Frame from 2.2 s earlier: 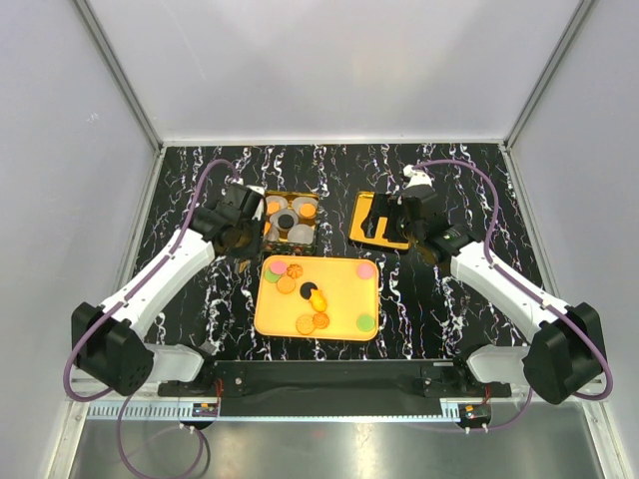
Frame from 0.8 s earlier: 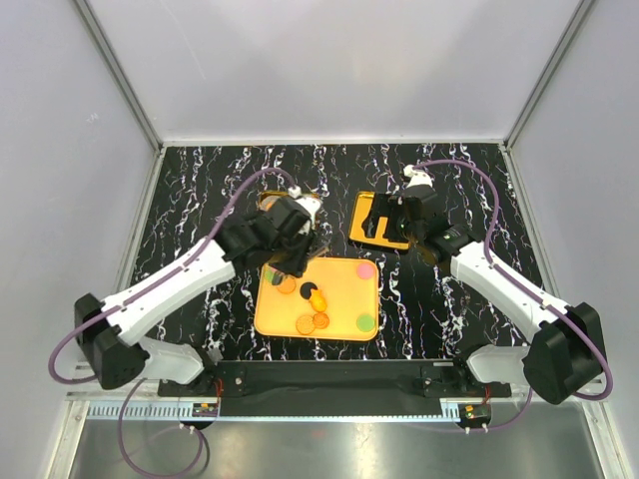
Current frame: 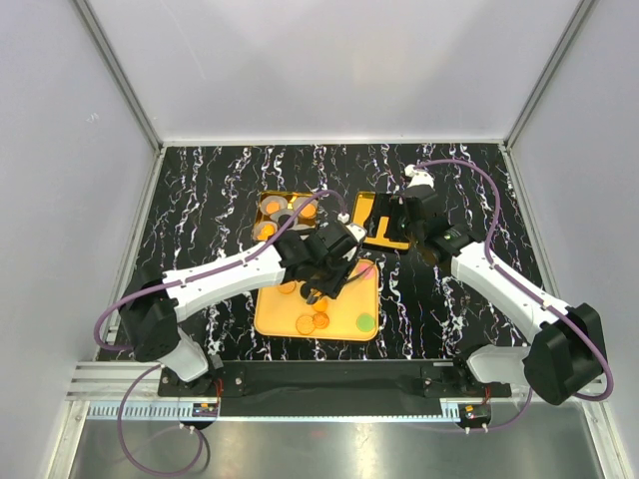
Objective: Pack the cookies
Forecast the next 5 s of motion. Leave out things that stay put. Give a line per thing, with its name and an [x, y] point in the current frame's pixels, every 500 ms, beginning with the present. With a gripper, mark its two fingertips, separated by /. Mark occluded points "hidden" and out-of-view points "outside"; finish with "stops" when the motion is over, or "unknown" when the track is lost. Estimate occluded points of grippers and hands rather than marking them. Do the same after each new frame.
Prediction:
metal tongs with black tips: [340, 281] [342, 282] [343, 283] [343, 284] [343, 284] [342, 281] [332, 272] [309, 254] [289, 242] [280, 245] [256, 231]
pink round cookie: [365, 270] [365, 270] [365, 270] [365, 270] [365, 270] [364, 269] [355, 258] [330, 235] [305, 222] [301, 230] [301, 233]
robot's left gripper: [327, 284]/[338, 292] [329, 285]/[341, 293] [330, 286]/[342, 294] [330, 287]/[342, 295] [331, 287]/[342, 295] [330, 285]/[340, 292] [323, 278]/[333, 284] [296, 255]/[308, 260] [277, 242]/[289, 245] [274, 250]/[287, 254] [274, 250]/[288, 254]

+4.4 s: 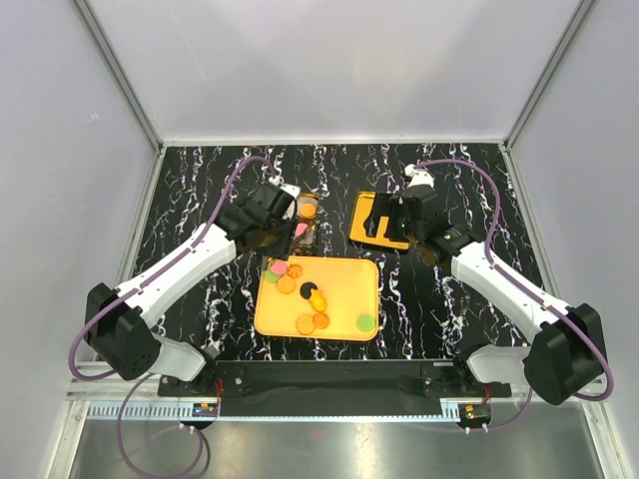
metal tongs with black tips: [286, 247] [261, 234] [237, 220] [220, 218] [217, 235] [210, 240] [205, 241] stops
green tin lid with gold inside: [381, 221] [381, 221] [381, 221] [381, 221] [381, 221] [381, 221] [381, 221] [379, 219] [375, 216] [366, 196] [346, 197]
robot's left gripper: [274, 250]/[287, 254] [274, 250]/[288, 254] [257, 235]/[273, 237] [203, 228]/[218, 220] [207, 241]/[227, 229] [202, 239]/[228, 224] [254, 209]/[286, 204] [311, 235]/[341, 240] [309, 191]/[337, 189] [315, 192]/[339, 191] [318, 203]/[335, 201]
robot's right gripper: [366, 224]/[398, 226] [366, 224]/[398, 226] [366, 224]/[398, 226] [364, 222]/[396, 224] [362, 226]/[394, 228] [362, 224]/[393, 226] [405, 217]/[427, 224] [407, 222]/[415, 225] [406, 223]/[406, 223] [397, 204]/[397, 204] [372, 206]/[372, 206]

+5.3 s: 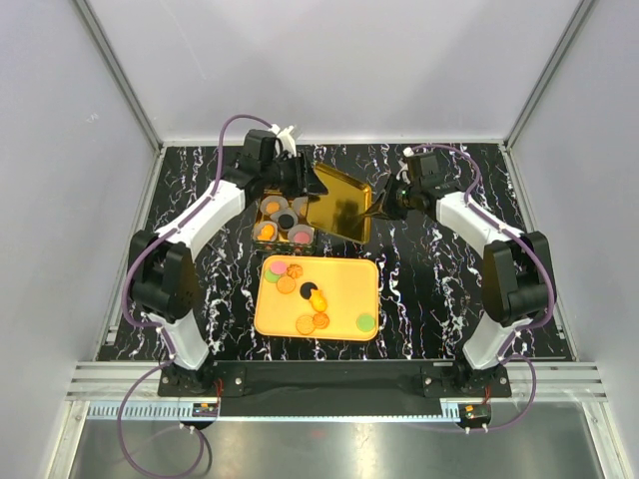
green tin lid with gold inside: [338, 203] [333, 212] [327, 211] [326, 210] [324, 209] [325, 207] hidden [302, 185] [282, 206] [281, 208] [284, 212]
robot's left gripper: [320, 192]/[327, 191] [315, 198]/[318, 198] [309, 196]/[312, 196] [307, 196]/[310, 195] [307, 196]/[309, 195] [291, 191]/[315, 183] [239, 117]/[267, 103] [217, 161]/[246, 146] [236, 210]/[263, 196] [241, 216]/[267, 202] [249, 221]/[273, 208]
robot's right gripper: [367, 214]/[367, 214] [364, 206]/[386, 211] [320, 235]/[345, 218] [310, 252]/[328, 231] [314, 226]/[318, 221] [317, 221]/[319, 218] [315, 224]/[318, 222] [309, 180]/[311, 180] [294, 198]/[294, 199] [293, 200]/[293, 202] [296, 203]/[296, 205]

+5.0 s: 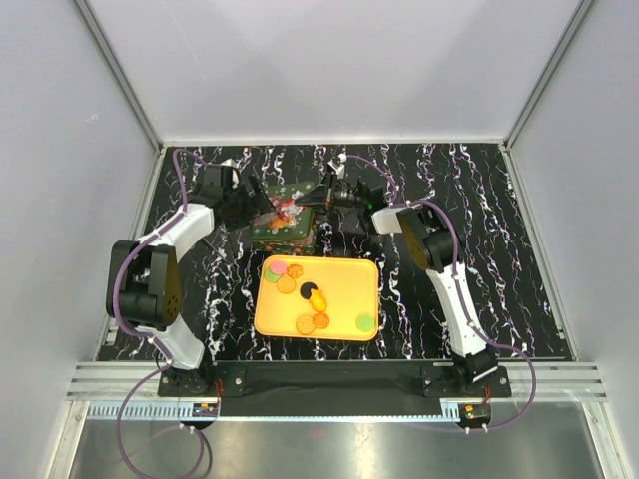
robot's left gripper: [249, 221]/[273, 208] [250, 222]/[275, 210] [250, 223]/[275, 210] [250, 223]/[275, 210] [251, 222]/[275, 209] [251, 222]/[275, 209] [251, 230]/[275, 217] [253, 225]/[277, 213] [257, 222]/[282, 211] stops
robot's right gripper: [296, 203]/[296, 205] [300, 201]/[300, 202] [301, 203]/[301, 205] [300, 203]/[300, 205] [299, 205]/[299, 207] [298, 206]/[298, 208] [298, 208]/[298, 210] [306, 210]/[306, 214] [315, 214]/[316, 218] stops

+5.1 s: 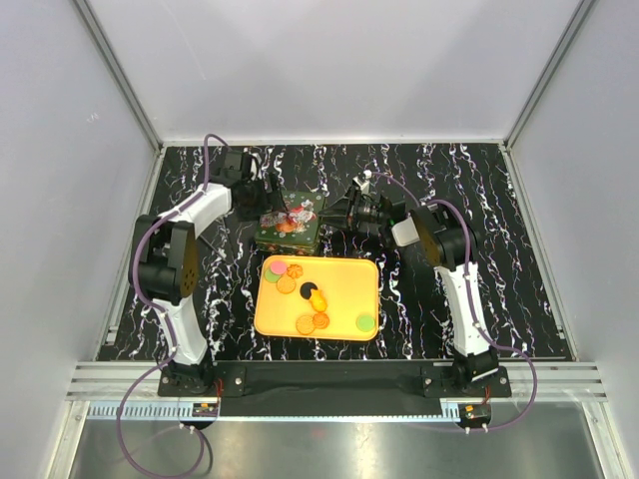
robot's right gripper: [319, 215]/[320, 220] [319, 214]/[321, 221] [324, 216]/[326, 223] [327, 217]/[329, 226] [325, 210]/[330, 222] [325, 209]/[330, 218] [324, 213]/[332, 224] [317, 228]/[326, 237] [319, 236]/[324, 241] stops

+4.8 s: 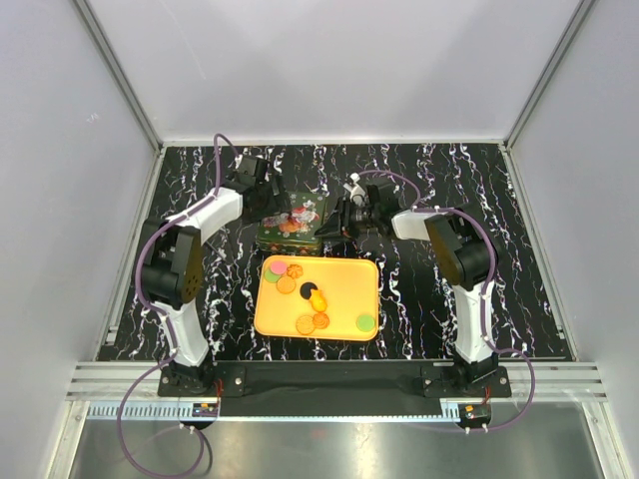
robot's left gripper: [262, 219]/[290, 211] [266, 221]/[293, 213] [266, 222]/[293, 213] [265, 223]/[293, 216] [267, 224]/[295, 217] [269, 226]/[297, 220] [269, 223]/[297, 217] [270, 222]/[298, 215] [269, 223]/[297, 216] [276, 209]/[279, 208] [296, 230]/[296, 230]
robot's right gripper: [316, 236]/[321, 239] [315, 233]/[327, 240] [317, 233]/[327, 239] [318, 233]/[327, 238] [321, 230]/[332, 235] [334, 219]/[343, 226] [327, 202]/[327, 202] [315, 232]/[315, 232] stops

